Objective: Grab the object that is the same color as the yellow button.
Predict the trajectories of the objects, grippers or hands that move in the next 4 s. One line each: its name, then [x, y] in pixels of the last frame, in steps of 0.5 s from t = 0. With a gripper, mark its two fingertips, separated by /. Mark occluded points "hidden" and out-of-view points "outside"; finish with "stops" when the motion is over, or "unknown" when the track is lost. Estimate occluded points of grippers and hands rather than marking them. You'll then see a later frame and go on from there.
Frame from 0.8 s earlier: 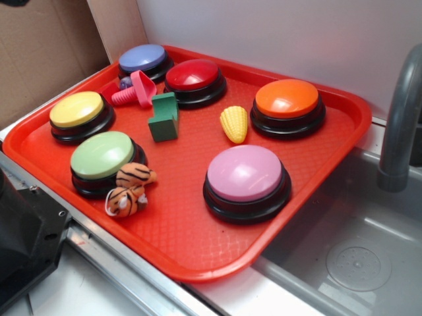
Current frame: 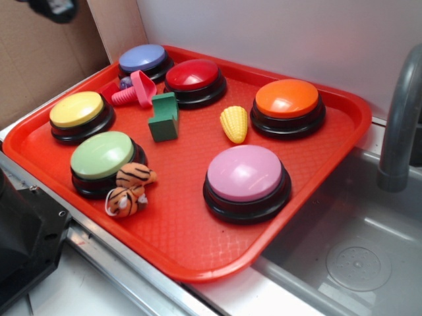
yellow toy corn: [234, 124] [234, 124] [234, 124] [234, 124] [234, 124] [232, 122] [222, 112] [211, 102] [187, 76]
robot's right gripper: [32, 2]/[65, 17] [121, 30]/[164, 44] [176, 70]/[222, 83] [208, 98]/[253, 111] [215, 114]/[259, 128] [218, 119]/[260, 135] [220, 121]/[255, 134] [210, 108]/[244, 122] [184, 78]/[212, 91]

